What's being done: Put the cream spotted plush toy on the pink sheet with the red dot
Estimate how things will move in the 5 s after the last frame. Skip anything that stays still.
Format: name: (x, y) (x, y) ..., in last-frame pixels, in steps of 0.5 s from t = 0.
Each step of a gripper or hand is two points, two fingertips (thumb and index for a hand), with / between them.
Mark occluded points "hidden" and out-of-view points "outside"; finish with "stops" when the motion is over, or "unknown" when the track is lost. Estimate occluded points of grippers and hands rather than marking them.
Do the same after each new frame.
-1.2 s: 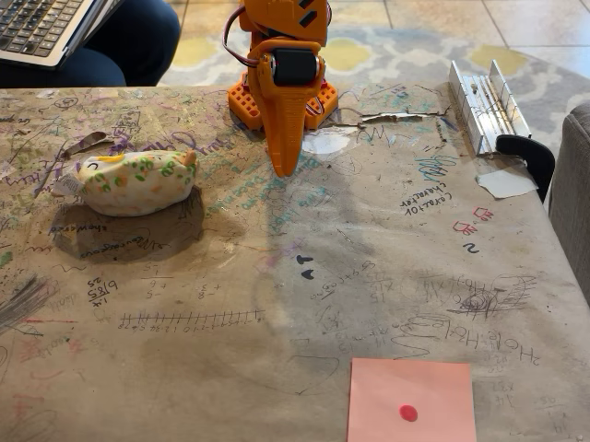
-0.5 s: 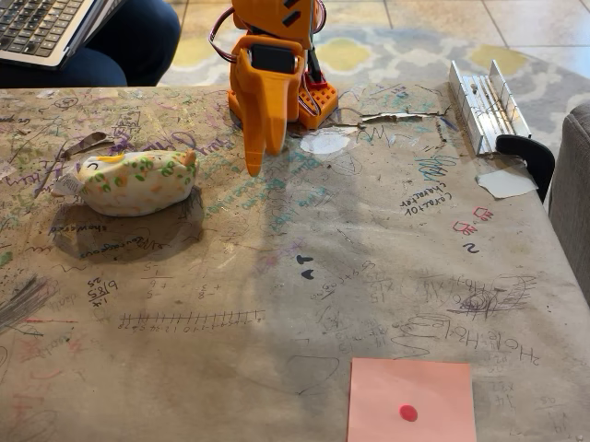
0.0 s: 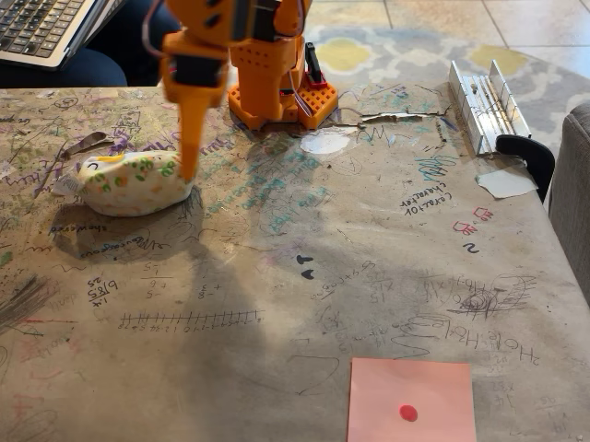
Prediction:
cream spotted plush toy: (137, 183) (138, 184) (138, 184) (152, 169) (223, 94) (293, 19) hidden (355, 1) (378, 297) (383, 371) (383, 371)
orange robot gripper: (187, 180)/(190, 160) (168, 184)/(168, 180) (148, 188)/(145, 200) (133, 191)/(127, 215) outside outside outside outside (344, 88)/(330, 28) (387, 55)/(355, 6) (294, 148)/(289, 105)

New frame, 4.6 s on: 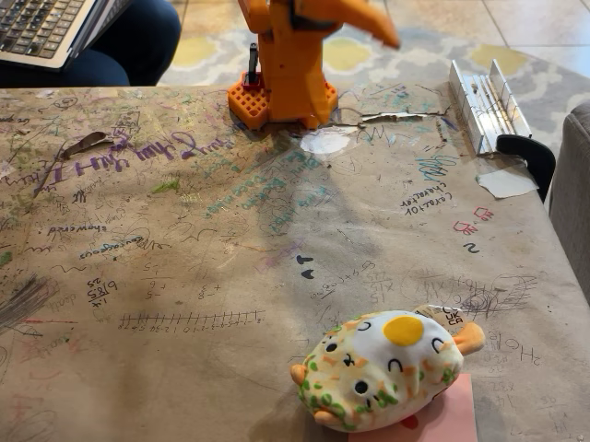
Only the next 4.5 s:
orange robot gripper: (397, 47)/(361, 0) (268, 173)/(271, 131) (253, 172)/(239, 142) (268, 174)/(269, 169) (271, 174)/(271, 170) stops
human hand: outside outside outside outside outside outside outside (186, 147)/(214, 182) (244, 204)/(280, 254) (288, 247)/(330, 308)

